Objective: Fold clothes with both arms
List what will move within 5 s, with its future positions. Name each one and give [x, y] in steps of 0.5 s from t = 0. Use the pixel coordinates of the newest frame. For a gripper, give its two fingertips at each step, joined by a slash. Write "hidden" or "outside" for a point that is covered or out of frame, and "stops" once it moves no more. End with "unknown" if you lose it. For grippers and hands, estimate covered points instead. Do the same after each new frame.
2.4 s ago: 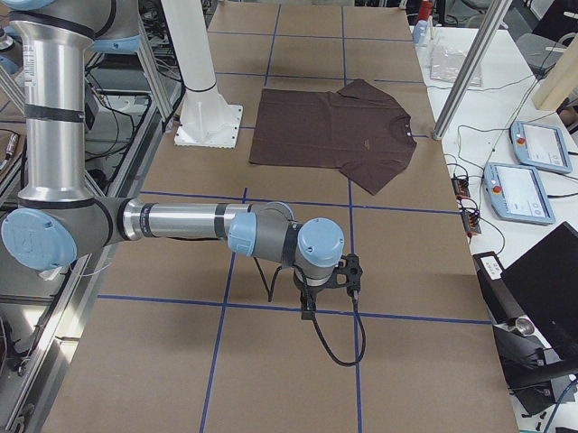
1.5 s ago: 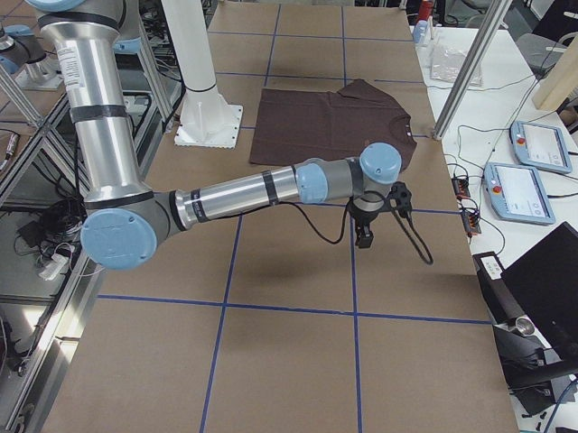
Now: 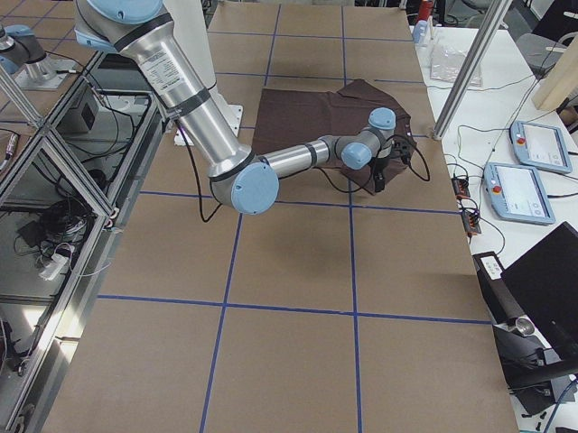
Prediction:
robot's left gripper: outside outside outside outside outside outside outside outside outside [365, 23]/[366, 30] [364, 56]/[367, 64]
robot's right gripper: [373, 173]/[377, 191] [373, 177]/[377, 195] [368, 181]/[372, 198] [369, 184]/[372, 196] [373, 185]/[373, 186] [380, 161]/[381, 161] [381, 131]/[381, 131] [377, 126]/[380, 133] [375, 118]/[381, 134] [368, 121]/[371, 139] [363, 130]/[364, 149]

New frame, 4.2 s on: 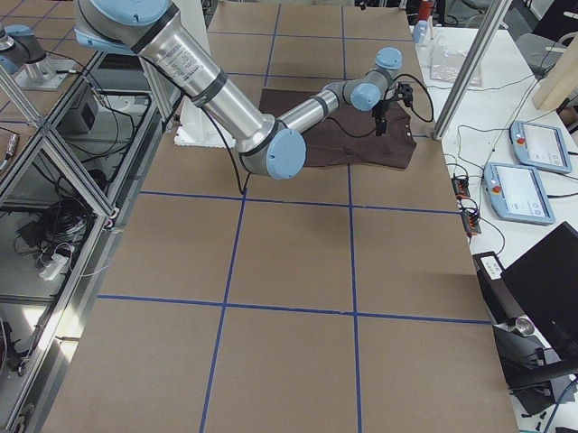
robot's left gripper: [364, 3]/[362, 10] [367, 38]/[368, 45] [362, 64]/[366, 72] [360, 72]/[363, 81] [357, 77]/[360, 86] [358, 80]/[360, 86] [359, 83]/[359, 83] [366, 86]/[366, 86] [371, 94]/[371, 95] [368, 105]/[368, 106] [361, 107]/[364, 114]
robot's right gripper: [374, 118]/[378, 135] [365, 126]/[367, 144] [362, 131]/[364, 150] [360, 132]/[362, 151] [359, 132]/[361, 150] [359, 132]/[361, 150] [358, 132]/[360, 150] [357, 132]/[359, 151] [356, 134]/[358, 153] stops

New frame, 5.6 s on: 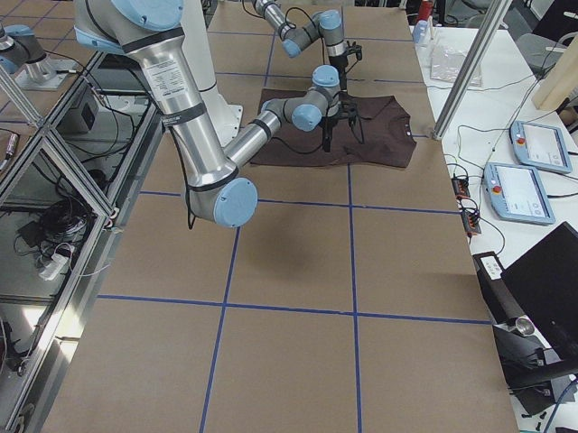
robot's left gripper: [345, 89]/[346, 98] [337, 75]/[337, 84] [336, 74]/[336, 82] [337, 74]/[336, 82] [337, 74]/[336, 82] [337, 74]/[336, 82] [335, 73]/[335, 81] [309, 67]/[311, 75] [277, 80]/[281, 88] [264, 85]/[270, 94] [263, 87]/[267, 95]
robot's right gripper: [330, 134]/[329, 152] [284, 137]/[279, 154] [263, 149]/[257, 165] [256, 151]/[250, 166] [254, 154]/[250, 164] [252, 159]/[252, 159] [253, 155]/[253, 156] [257, 148]/[257, 148] stops

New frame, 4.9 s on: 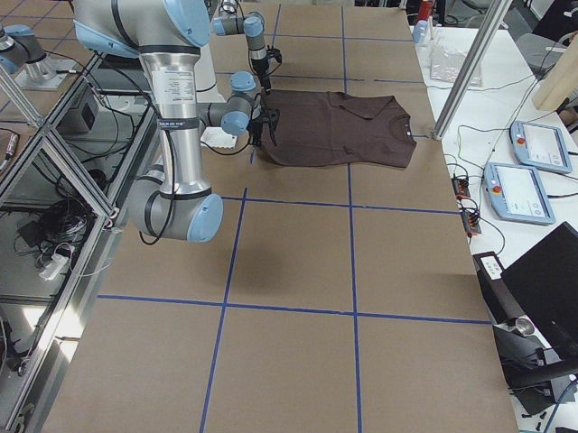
dark brown T-shirt: [335, 128] [335, 128] [333, 127] [323, 124] [317, 122] [317, 123] [321, 124] [329, 124] [337, 124] [341, 124] [343, 124]
robot's left gripper: [263, 87]/[267, 95] [264, 88]/[267, 94] [264, 91]/[264, 91] [256, 81]/[256, 81] [237, 72]/[237, 72] [246, 68]/[246, 68] [280, 62]/[280, 62] [316, 67]/[316, 67] [339, 72]/[339, 72] [345, 75]/[345, 76] [350, 76]/[350, 76]
robot's right gripper: [259, 146]/[259, 146] [259, 145]/[259, 146] [260, 145]/[259, 146] [255, 141]/[255, 141] [237, 136]/[237, 136] [247, 129]/[247, 130] [296, 127]/[296, 127] [336, 132]/[336, 133] [366, 139]/[366, 140] [377, 145]/[377, 146] [381, 142]/[381, 143]

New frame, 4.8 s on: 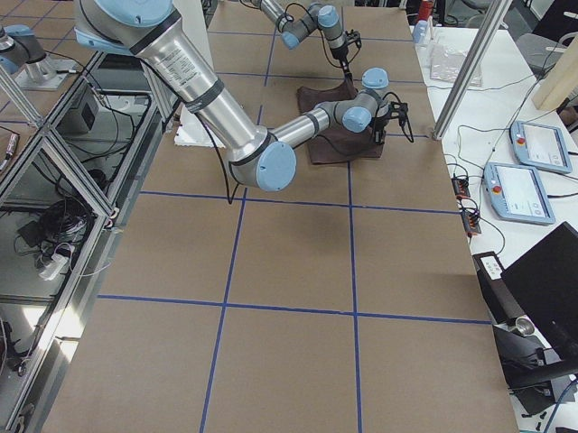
dark brown T-shirt: [343, 124] [343, 124] [343, 124] [343, 125] [343, 125] [343, 125] [343, 125] [340, 128] [324, 138] [308, 149] [296, 157]
robot's left gripper: [347, 76]/[347, 76] [351, 75]/[351, 75] [352, 75]/[352, 75] [352, 72]/[353, 77] [351, 65]/[353, 75] [350, 65]/[353, 75] [350, 64]/[353, 74] [350, 63]/[352, 72] [350, 63]/[353, 72] [349, 64]/[352, 73] [344, 65]/[347, 74]
robot's right gripper: [379, 143]/[379, 144] [382, 144]/[382, 144] [381, 142]/[381, 143] [377, 137]/[377, 148] [354, 133]/[353, 152] [328, 143]/[326, 160] [319, 151]/[318, 167] [318, 159]/[318, 163] [309, 168]/[309, 168] [259, 173]/[259, 174] [224, 157]/[222, 165]

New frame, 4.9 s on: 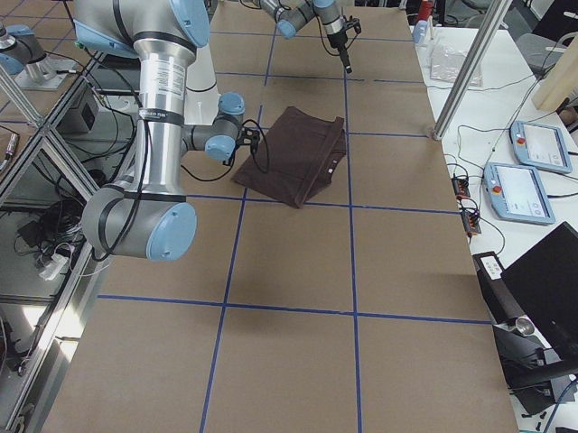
dark brown T-shirt: [296, 157] [296, 157] [296, 157] [296, 157] [296, 157] [296, 157] [299, 154] [311, 142] [326, 134] [329, 133] [331, 133]
robot's left gripper: [346, 65]/[348, 73] [324, 77]/[327, 85] [287, 97]/[295, 106] [283, 102]/[290, 111] [284, 106]/[290, 112] [287, 110]/[288, 110] [294, 106]/[294, 106] [323, 97]/[323, 97] [367, 101]/[367, 101] [383, 107]/[383, 108] [385, 95]/[389, 102]
robot's right gripper: [225, 161]/[225, 164] [243, 138]/[239, 156] [267, 122]/[263, 142] [271, 120]/[266, 141] [272, 121]/[267, 141] [272, 121]/[267, 142] [272, 121]/[267, 142] [272, 121]/[268, 142] [273, 118]/[269, 139] [274, 117]/[269, 138] [278, 120]/[273, 141]

